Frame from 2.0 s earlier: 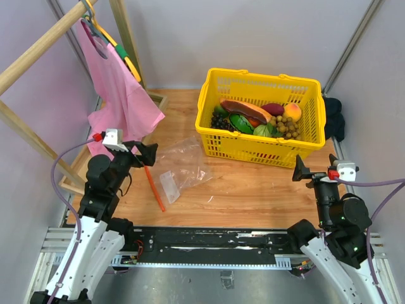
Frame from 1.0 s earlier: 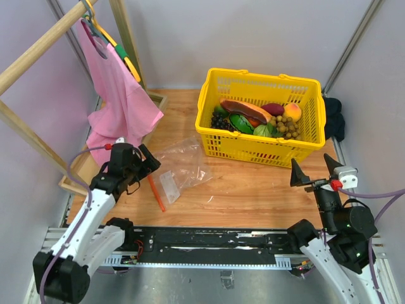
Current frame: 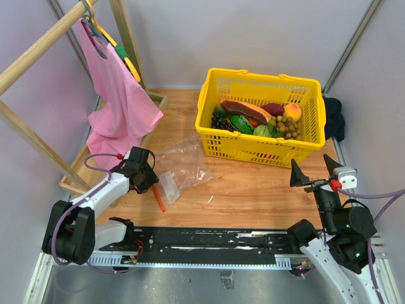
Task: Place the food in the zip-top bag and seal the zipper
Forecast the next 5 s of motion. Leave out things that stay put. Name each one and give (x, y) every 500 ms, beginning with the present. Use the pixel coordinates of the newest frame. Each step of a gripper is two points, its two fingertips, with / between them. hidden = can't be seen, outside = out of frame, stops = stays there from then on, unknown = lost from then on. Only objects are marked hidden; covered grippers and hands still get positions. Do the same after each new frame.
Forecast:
clear zip-top bag with orange zipper: (178, 171) (180, 170) (179, 167) (183, 166) (184, 166) (183, 164) (183, 161) (189, 161) (197, 162) (200, 163) (200, 162)
robot's left gripper: (149, 187)/(157, 181) (152, 182)/(153, 181) (155, 172)/(156, 172) (161, 180)/(167, 173) (164, 184)/(169, 177) (168, 175)/(170, 173) (171, 160)/(171, 160) (184, 155)/(184, 155) (200, 158)/(200, 158) (202, 155)/(203, 155) (204, 158)/(205, 157)
robot's right gripper: (293, 158)/(323, 153) (292, 158)/(322, 153) (277, 160)/(304, 148) (267, 163)/(291, 148) (266, 163)/(290, 148) (259, 167)/(281, 149) (243, 167)/(260, 148) (220, 164)/(234, 147) (207, 164)/(225, 146) (206, 172)/(222, 157) (210, 169)/(215, 164)

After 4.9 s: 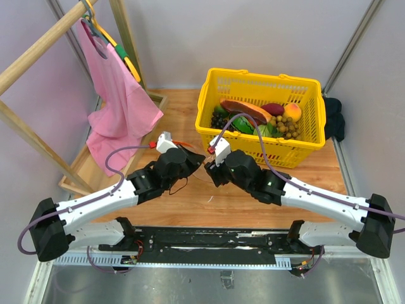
robot's left gripper: (203, 157)/(204, 156) (203, 159)/(207, 156) (191, 163)/(197, 156) (187, 171)/(194, 164) (192, 167)/(194, 166) (185, 161)/(186, 160) (184, 162)/(184, 162) (183, 167)/(183, 167) (178, 166)/(180, 166) (182, 165)/(183, 165) (178, 157)/(178, 157)
robot's right gripper: (208, 170)/(217, 161) (213, 164)/(214, 164) (215, 163)/(215, 162) (214, 161)/(215, 161) (213, 162)/(213, 162) (217, 160)/(217, 159) (207, 154)/(212, 151) (207, 149)/(207, 149) (216, 151)/(217, 151) (214, 156)/(214, 156) (222, 155)/(222, 154)

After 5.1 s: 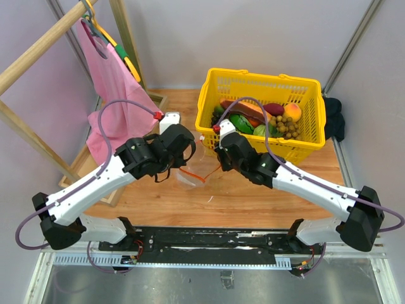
clear zip-top bag with orange zipper: (197, 161) (198, 159) (189, 156) (186, 157) (187, 158) (188, 159) (189, 160) (188, 159) (190, 159) stops
purple sweet potato: (272, 110) (272, 110) hidden (272, 110) (272, 110) (272, 109) (272, 108) (271, 104) (274, 95) (256, 100) (226, 119)
robot's left gripper: (179, 157)/(179, 157) (183, 152)/(183, 152) (184, 146)/(185, 147) (177, 151)/(177, 151) (180, 151)/(181, 151) (183, 152)/(183, 152) (183, 153)/(184, 153) (184, 153)/(184, 153) (186, 152)/(186, 152) stops
robot's right gripper: (219, 157)/(221, 156) (214, 151)/(224, 144) (243, 121)/(263, 114) (262, 113)/(285, 111) (265, 113)/(286, 113) (260, 110)/(278, 111) (264, 106)/(275, 110) (267, 102)/(275, 104) (271, 95)/(280, 96) (255, 100)/(265, 98) (225, 122)/(233, 115)

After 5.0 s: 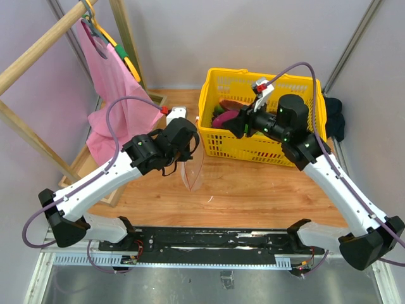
purple sweet potato: (225, 120) (208, 130) (202, 134) (198, 139) (194, 146) (194, 161) (191, 167) (185, 168) stops
robot's right gripper: (224, 123)/(232, 116) (205, 135)/(212, 128) (200, 139)/(208, 131) (197, 142)/(206, 134) (195, 144)/(208, 132) (192, 147)/(208, 131) (191, 147)/(206, 130) (219, 119)/(237, 105) (233, 120)/(250, 111) (239, 141)/(251, 135) (243, 149)/(255, 142)

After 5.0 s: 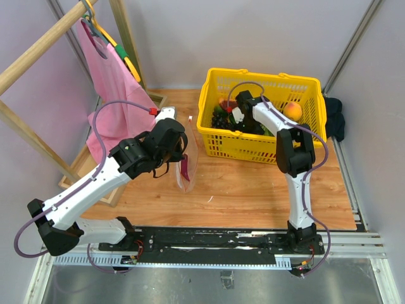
clear zip-top bag with orange zipper: (187, 158) (187, 158) (187, 158) (187, 158) (189, 158) (192, 158) (193, 157) (195, 156) (196, 157) (193, 159) (193, 161)
purple sweet potato: (185, 167) (185, 167) (185, 167) (186, 167) (189, 167) (191, 166) (192, 166) (193, 166) (194, 167) (184, 168) (186, 168)
yellow lemon-like fruit: hidden hidden hidden hidden (259, 127) (260, 124) (246, 115) (219, 121) (203, 131) (198, 136) (189, 168)
robot's left gripper: (181, 150)/(181, 150) (181, 150)/(181, 150) (181, 151)/(181, 151) (182, 151)/(182, 151) (184, 150)/(184, 150) (186, 149)/(186, 149) (188, 149)/(188, 149) stops
robot's right gripper: (243, 150)/(255, 143) (242, 149)/(257, 141) (245, 150)/(260, 142) (249, 150)/(258, 144) (249, 137)/(260, 132) (249, 121)/(262, 117) (237, 112)/(251, 108) (208, 123)/(218, 116) (190, 130)/(199, 123) (189, 135)/(198, 129) (186, 136)/(200, 128)

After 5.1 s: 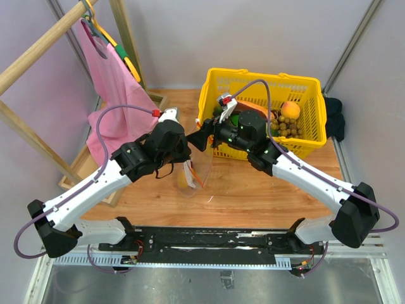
yellow lemon-like fruit: (187, 179) (190, 174) stops
yellow plastic basket: (261, 117) (261, 117) (261, 117) (261, 117) (261, 117) (261, 117) (261, 117) (261, 117) (260, 119) (256, 122) (255, 122)
robot's right gripper: (186, 137)/(200, 128) (189, 133)/(205, 120) (215, 118)/(233, 105) (236, 126)/(252, 120) (233, 142)/(243, 137) (231, 153)/(239, 149) (235, 153)/(245, 148) (237, 154)/(247, 147) (240, 157)/(249, 149) (246, 154)/(251, 150) (250, 138)/(255, 134)

